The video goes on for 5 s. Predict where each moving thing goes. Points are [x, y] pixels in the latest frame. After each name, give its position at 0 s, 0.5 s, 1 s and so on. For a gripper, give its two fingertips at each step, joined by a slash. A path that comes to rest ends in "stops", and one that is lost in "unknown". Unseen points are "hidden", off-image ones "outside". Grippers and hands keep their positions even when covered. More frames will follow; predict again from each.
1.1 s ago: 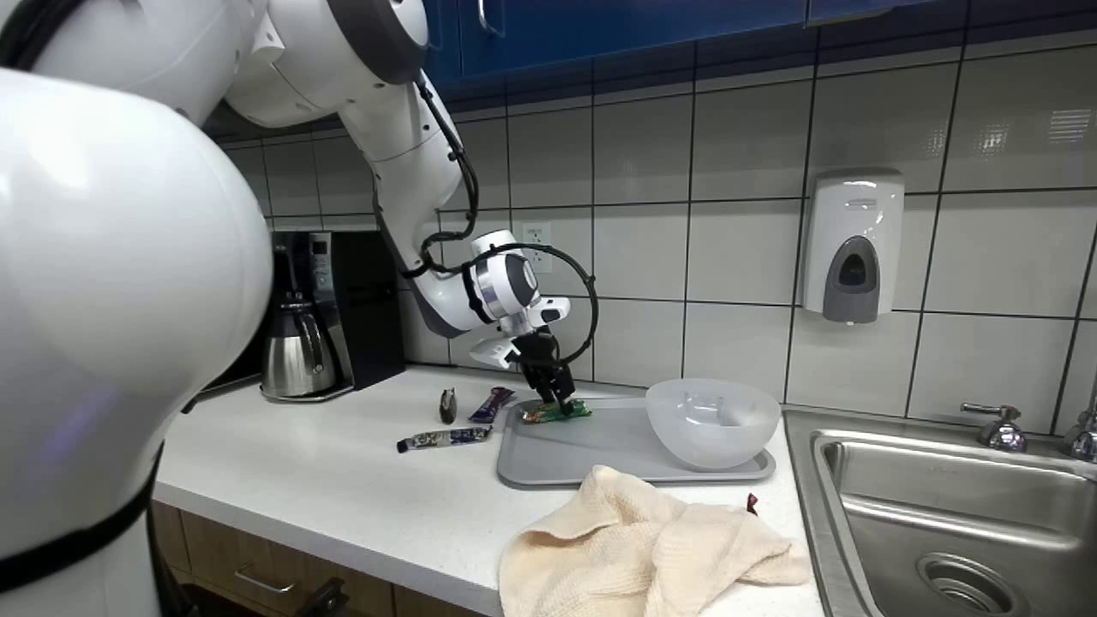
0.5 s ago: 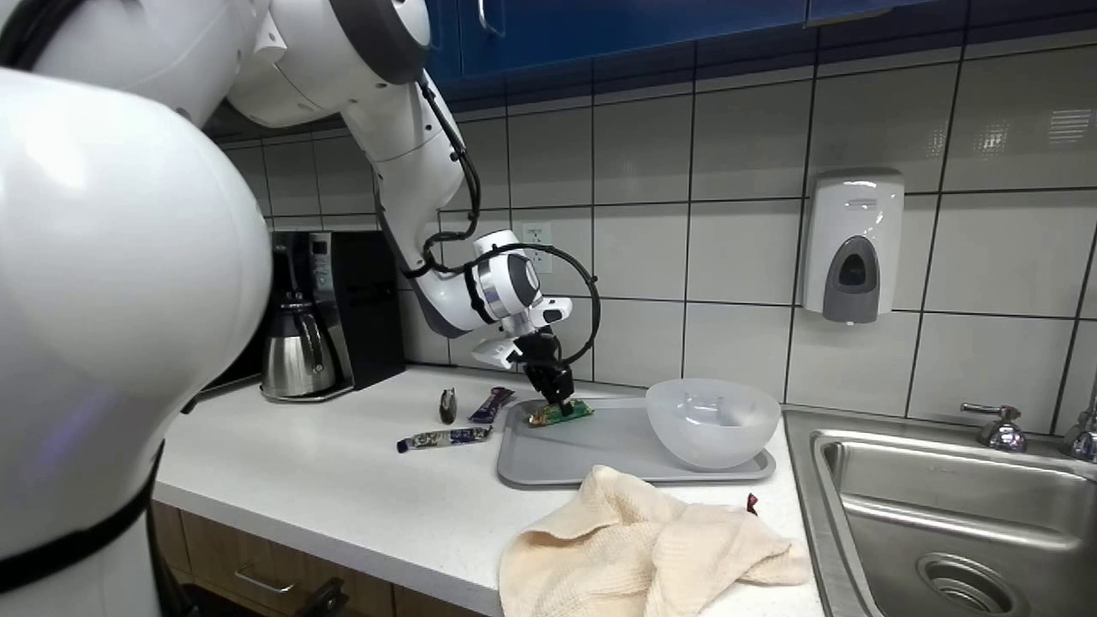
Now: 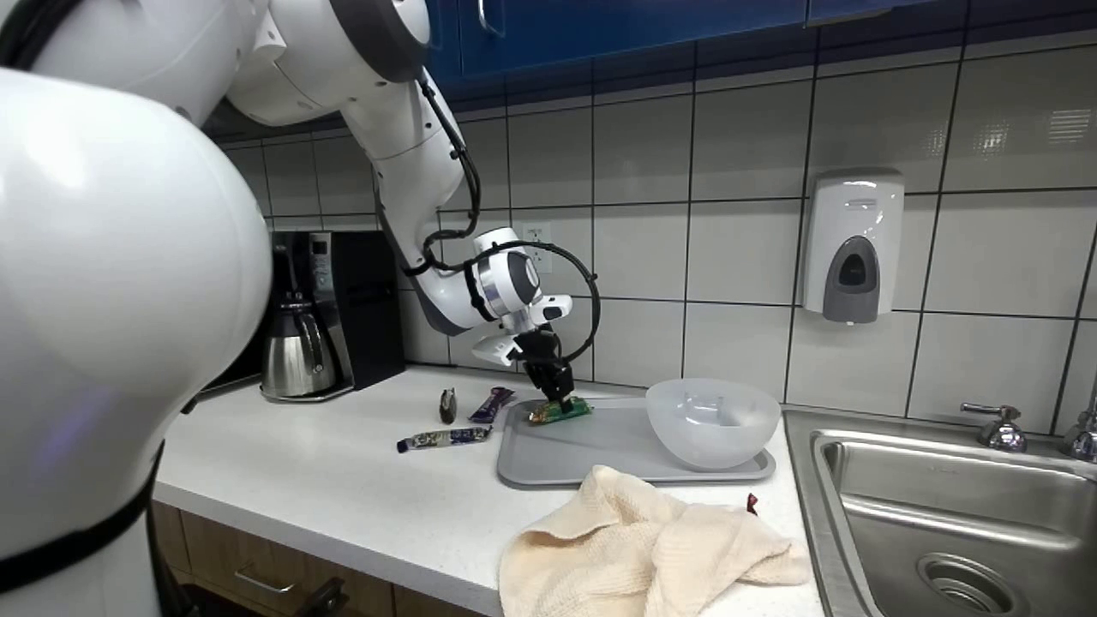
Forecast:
green snack bar: [559, 411] [557, 402] [550, 389] [539, 384] [526, 385] [514, 388] [505, 392] [498, 396] [486, 402] [474, 408] [462, 418]
gripper: [569, 410]/[558, 407] [568, 401]/[557, 397] [560, 388]/[549, 384] [547, 383]/[536, 380] [535, 385]/[523, 382] [522, 390]/[511, 386] [514, 393]/[502, 390] [508, 396]/[496, 393] [496, 396]/[485, 393] [484, 403]/[473, 400] [474, 415]/[464, 412]

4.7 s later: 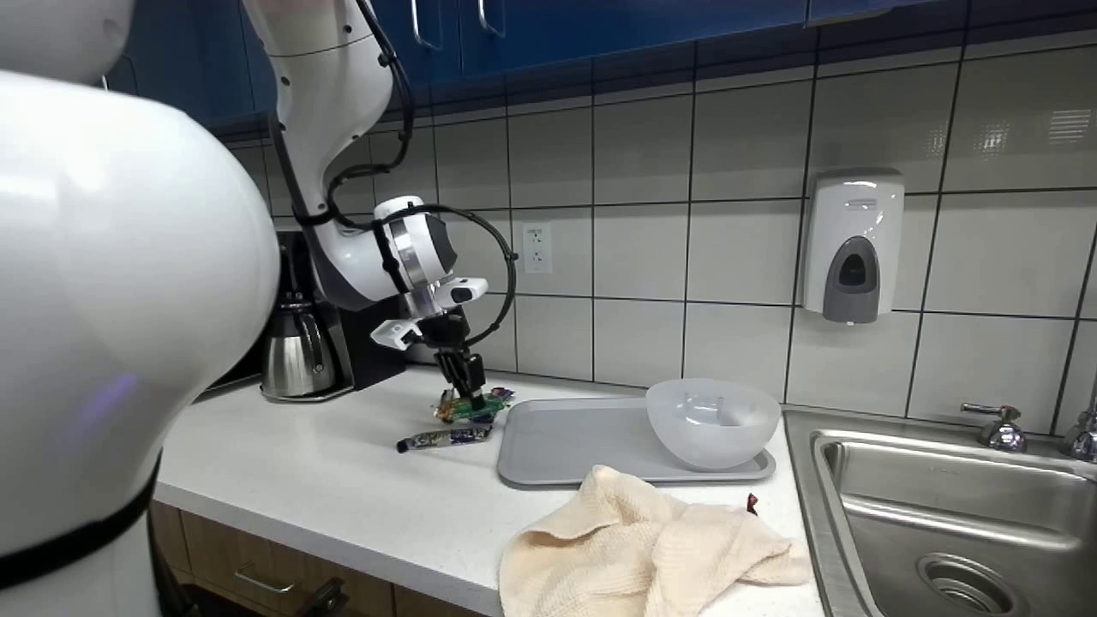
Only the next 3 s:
green snack bar: [470, 410] [458, 422] [453, 434] [447, 442] [443, 452] stops
gripper: [480, 407]/[470, 404] [471, 419]/[461, 416] [464, 432]/[455, 430] [458, 441]/[449, 439] [455, 451]/[446, 448] [454, 456]/[442, 452] [457, 446]/[437, 439]

